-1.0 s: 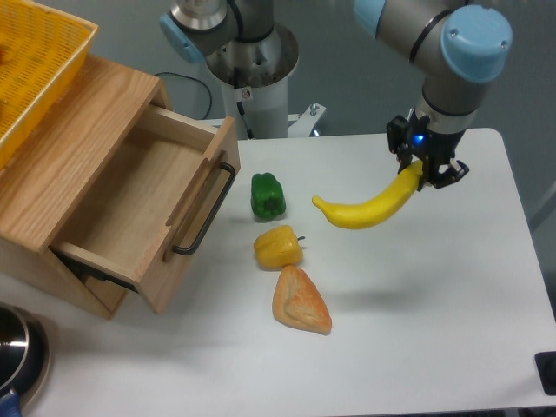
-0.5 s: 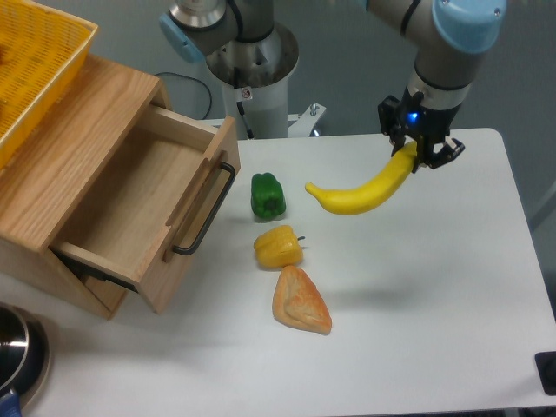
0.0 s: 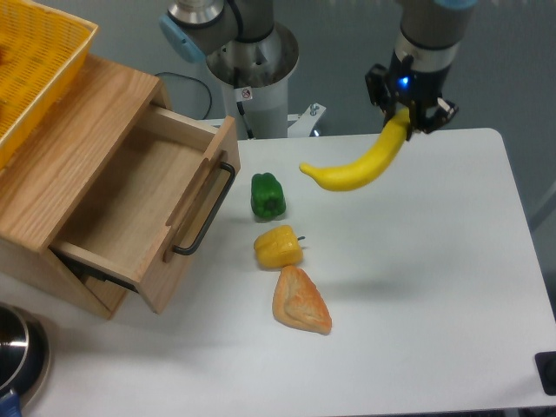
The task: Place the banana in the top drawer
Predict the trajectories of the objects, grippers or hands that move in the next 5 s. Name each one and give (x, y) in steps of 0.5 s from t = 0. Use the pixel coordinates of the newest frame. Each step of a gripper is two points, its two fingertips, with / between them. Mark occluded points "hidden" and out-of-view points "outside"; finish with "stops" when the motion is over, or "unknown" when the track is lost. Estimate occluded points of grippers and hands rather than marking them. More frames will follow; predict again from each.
yellow banana: (362, 165) (334, 111) (287, 99) (244, 107) (212, 120) (181, 140) (164, 157) (156, 169) (149, 182) (145, 192) (142, 195)
gripper: (403, 136)/(393, 131) (373, 81)/(363, 77) (328, 58)/(317, 54) (284, 68)/(273, 64) (259, 76)/(248, 73) (222, 100)/(212, 97) (204, 114)/(194, 111) (198, 127)/(189, 125) (190, 141)/(180, 138) (187, 151)/(176, 148) (186, 153)/(172, 150)

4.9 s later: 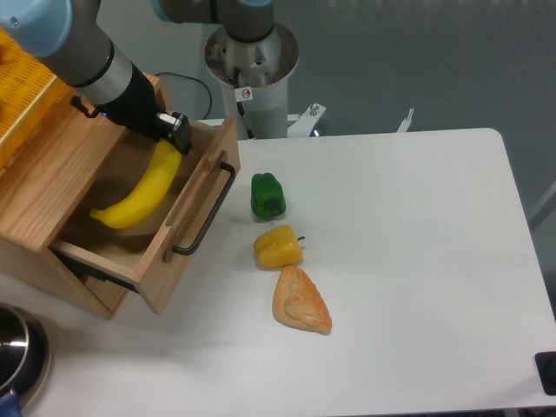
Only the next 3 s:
yellow banana: (142, 195) (142, 199) (147, 202) (157, 197) (167, 192) stops
gripper: (187, 152)/(173, 148) (186, 158)/(170, 154) (187, 158)/(169, 153) (186, 158)/(162, 152) (184, 156)/(160, 149) (196, 155)/(164, 146) (236, 163)/(188, 151)

